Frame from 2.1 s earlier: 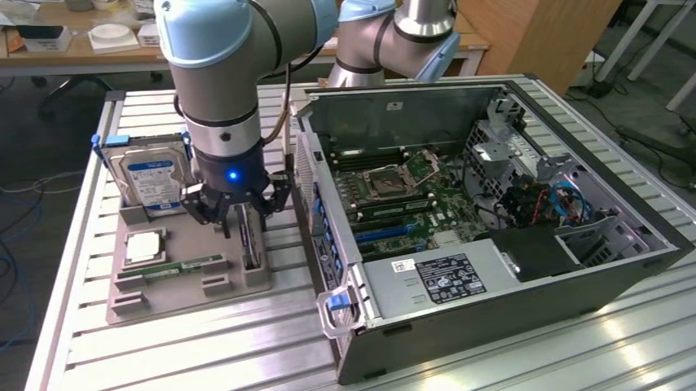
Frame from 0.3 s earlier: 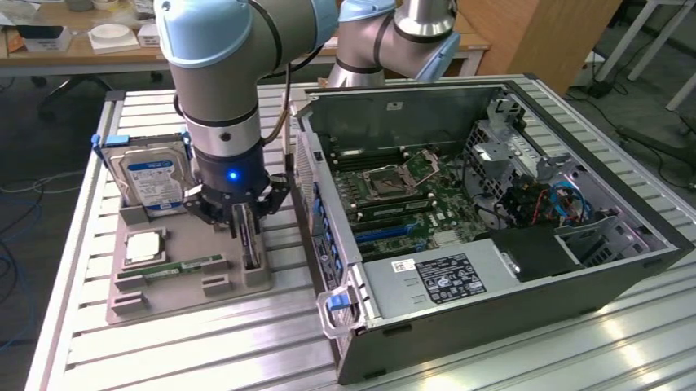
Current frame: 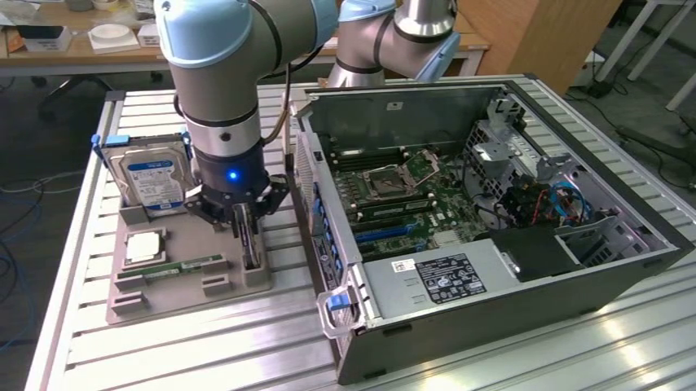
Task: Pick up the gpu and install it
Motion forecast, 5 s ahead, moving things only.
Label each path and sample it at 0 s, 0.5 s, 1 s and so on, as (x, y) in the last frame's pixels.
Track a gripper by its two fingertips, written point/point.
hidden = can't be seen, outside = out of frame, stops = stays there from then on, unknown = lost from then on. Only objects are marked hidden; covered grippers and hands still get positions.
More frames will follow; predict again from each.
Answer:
graphics card: (246, 222) (246, 222) (246, 222) (246, 222) (246, 221) (246, 220) (246, 220) (246, 219) (244, 212) (242, 205) (240, 198)
gripper: (256, 230)/(235, 234) (253, 231)/(238, 234) (253, 231)/(238, 234) (252, 231)/(239, 233) (251, 231)/(240, 233) (251, 231)/(240, 233) (251, 231)/(240, 233) (251, 230)/(239, 232) (250, 224)/(238, 226) (249, 218)/(237, 220) (248, 209)/(236, 211)

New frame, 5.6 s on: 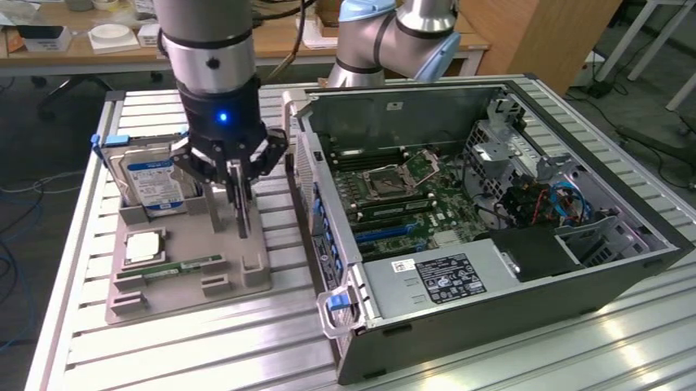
graphics card: (238, 189) (237, 177) (235, 165) (233, 152) (231, 137) (237, 126) (249, 119) (260, 112) (272, 104) (287, 100) (308, 99)
gripper: (246, 196)/(233, 198) (245, 184)/(231, 186) (243, 172)/(229, 174) (241, 158)/(227, 160) (240, 144)/(224, 145) (238, 128)/(222, 129) (237, 115)/(220, 116) (253, 113)/(237, 115) (271, 111)/(256, 113) (291, 110)/(276, 111) (311, 109)/(296, 110)

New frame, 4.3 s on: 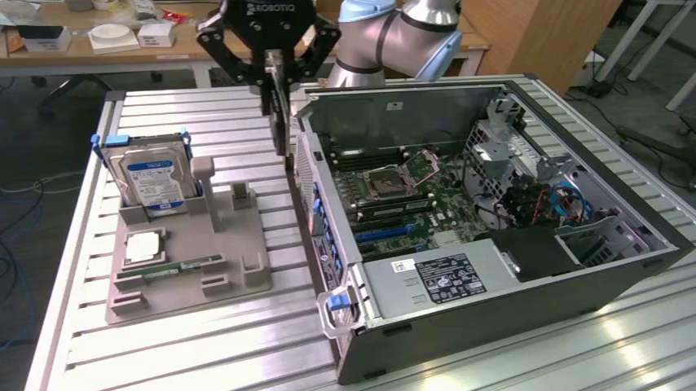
graphics card: (278, 100) (299, 99) (320, 99) (337, 99) (351, 98) (369, 97) (386, 96) (402, 95) (416, 95) (426, 94) (436, 94)
gripper: (283, 110)/(268, 112) (303, 109)/(288, 110) (322, 108)/(308, 109) (341, 107)/(327, 108) (353, 107)/(339, 108) (369, 106)/(355, 107) (386, 105)/(373, 106) (403, 104)/(390, 105) (419, 103)/(407, 105) (434, 103)/(423, 104) (449, 102)/(437, 103)

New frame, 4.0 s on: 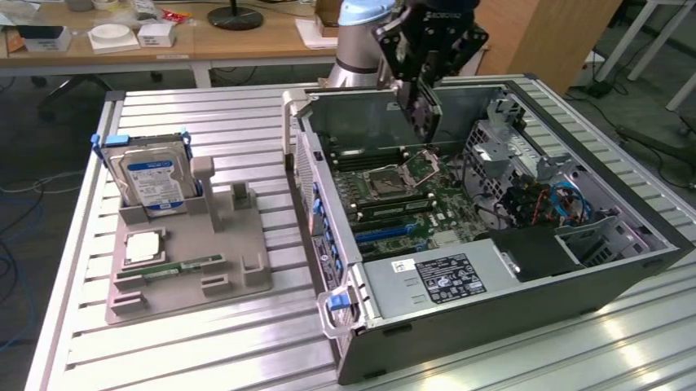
graphics card: (416, 95) (426, 94) (436, 94) (445, 94) (455, 93) stops
gripper: (419, 103)/(407, 105) (434, 103)/(423, 104) (449, 102)/(437, 103) (461, 101)/(450, 102) stops

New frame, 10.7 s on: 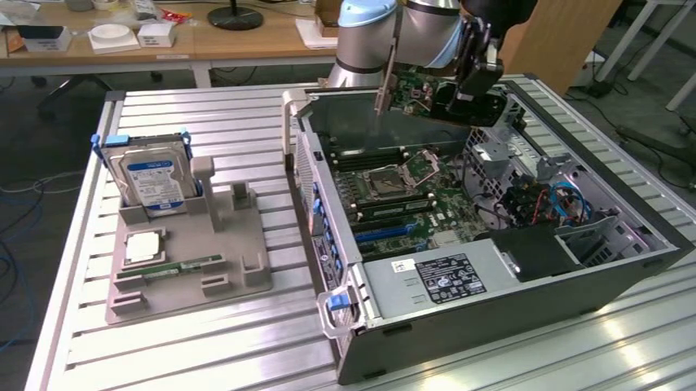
graphics card: (442, 96) (442, 98) (442, 100) (442, 102) (441, 104) (441, 106) (440, 108) (440, 111) (440, 115) (439, 119) (438, 123)
gripper: (454, 104)/(456, 111) (453, 104)/(456, 112) (453, 105)/(456, 113) (453, 105)/(456, 113) (453, 106)/(458, 114) (454, 107)/(459, 115) (453, 108)/(459, 116) (452, 110)/(458, 118) (451, 112)/(458, 120) (450, 116)/(457, 124) (450, 121)/(456, 129)

